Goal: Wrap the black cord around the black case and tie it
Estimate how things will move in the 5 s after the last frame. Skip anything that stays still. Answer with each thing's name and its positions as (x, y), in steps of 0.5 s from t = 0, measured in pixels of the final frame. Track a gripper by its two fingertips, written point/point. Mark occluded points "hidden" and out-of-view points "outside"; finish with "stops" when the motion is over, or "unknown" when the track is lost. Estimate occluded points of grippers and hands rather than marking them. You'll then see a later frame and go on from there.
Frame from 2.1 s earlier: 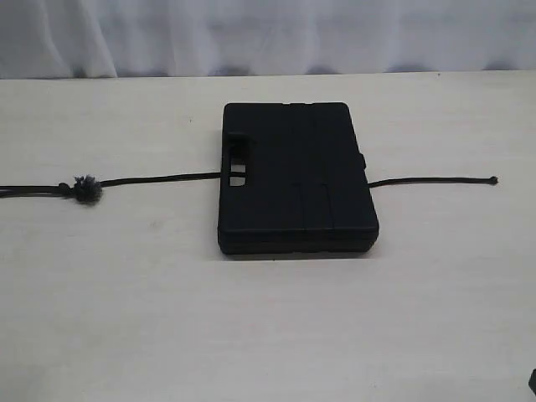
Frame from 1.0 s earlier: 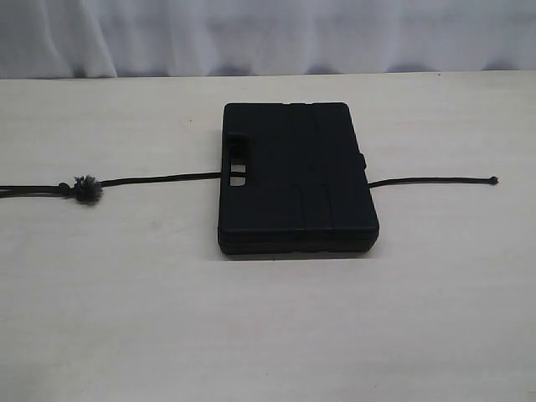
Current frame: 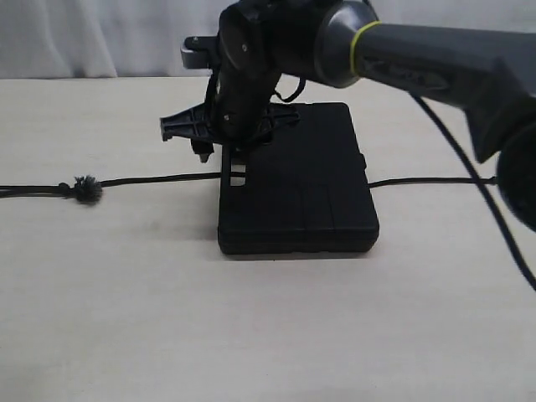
black case: (296, 178) (296, 178) (296, 178) (296, 178) (292, 174) (287, 168) (249, 160) (228, 162) (235, 162) (247, 161) (258, 160)
black cord: (239, 175) (239, 175) (239, 175) (239, 175) (235, 176) (228, 176) (209, 179) (206, 183) stops
robot's right gripper: (194, 160)/(235, 154) (194, 178)/(232, 172) (197, 184)/(227, 179) (201, 184)/(226, 180) (209, 184)/(222, 183) (211, 165)/(223, 163) (208, 84)/(225, 90) (194, 103)/(206, 112) (212, 105)/(226, 113) (226, 102)/(249, 112) (230, 102)/(264, 113)

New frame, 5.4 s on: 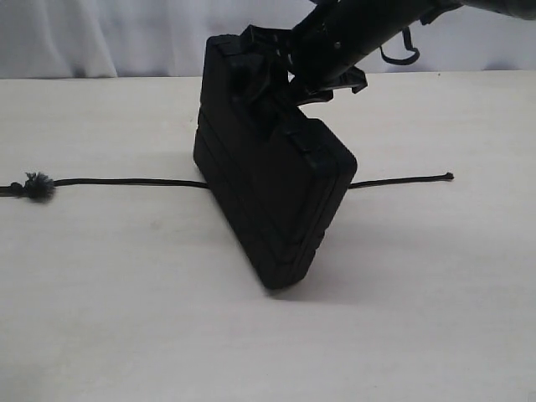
black case: (268, 159) (281, 157) (281, 158) (283, 156) (286, 157) (284, 156) (289, 157) (294, 158) (291, 160) stops
robot's right gripper: (238, 98)/(269, 107) (257, 97)/(274, 99) (256, 98)/(276, 100) (261, 90)/(281, 95) (265, 94)/(285, 99) (265, 79)/(291, 85) (276, 88)/(302, 93) (282, 92)/(303, 96) (273, 93)/(295, 97) stops

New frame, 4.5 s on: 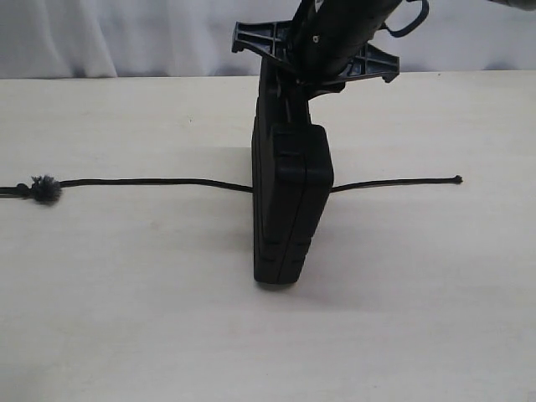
robot's left gripper: outside outside outside outside outside outside outside (19, 172)/(34, 203) (58, 190)/(66, 198) (134, 161)/(150, 154) (99, 174)/(125, 174)

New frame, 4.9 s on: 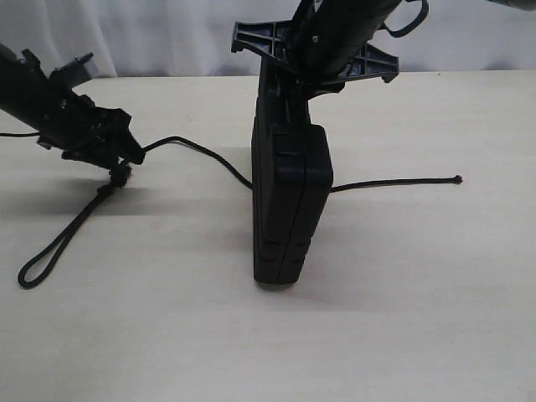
black cord: (219, 180) (219, 180) (234, 182) (254, 186) (254, 186) (254, 186) (255, 183) (257, 177) (259, 171) (260, 162) (260, 151)
robot's left gripper: (121, 164)/(145, 160) (76, 212)/(103, 215) (122, 223)/(124, 223) (166, 221)/(194, 216) (164, 153)/(164, 187) (175, 172)/(154, 204) (168, 192)/(165, 197) (163, 200)/(162, 201) (131, 156)/(131, 156) (142, 115)/(142, 116) (154, 80)/(154, 80)

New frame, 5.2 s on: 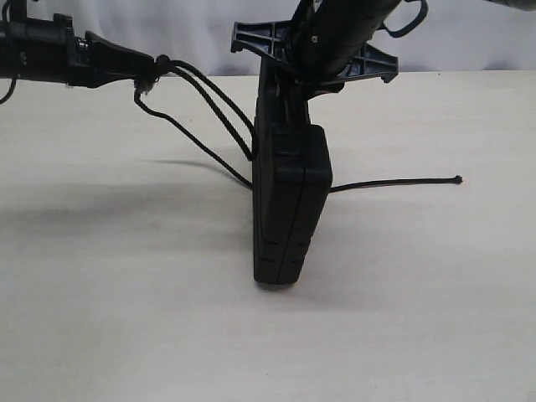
black cord: (260, 147) (260, 131) (270, 137) (271, 149) (275, 160) (284, 162) (301, 162) (306, 163) (307, 164) (308, 165) (311, 169)
robot's left gripper: (155, 68)/(155, 68) (151, 36)/(151, 36) (183, 46)/(183, 46) (182, 116)/(182, 117) (177, 156)/(177, 156) (197, 146)/(197, 146) (244, 121)/(245, 122) (262, 106)/(262, 106) (254, 97)/(257, 134) (225, 130)/(225, 143) (257, 132)/(257, 133)

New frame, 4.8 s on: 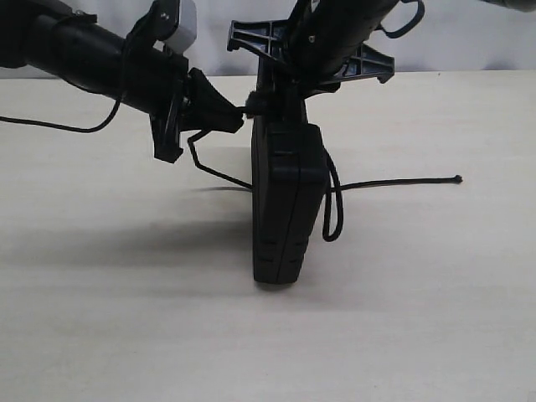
black case: (286, 161) (286, 161) (285, 161) (284, 161) (284, 161) (284, 161) (284, 161) (253, 186) (268, 205) (267, 215) (265, 216)
black cord: (309, 167) (314, 172) (315, 171) (315, 173) (315, 175) (315, 175) (315, 175) (297, 180) (307, 196) (311, 202) (312, 203)
robot's left gripper: (240, 124)/(241, 125) (269, 130)/(269, 132) (215, 125)/(216, 155) (234, 145)/(234, 152) (243, 140)/(244, 147) (175, 86)/(187, 101) (151, 74)/(151, 75) (138, 70)/(138, 70) (115, 63)/(115, 63) (117, 65)/(117, 65) (154, 77)/(154, 77)
robot's right gripper: (268, 91)/(290, 95) (267, 91)/(290, 95) (267, 90)/(289, 95) (267, 90)/(289, 95) (265, 91)/(287, 96) (265, 91)/(287, 95) (265, 91)/(287, 95) (173, 119)/(194, 123) (180, 204)/(194, 204) (160, 188)/(194, 187) (253, 116)/(295, 103)

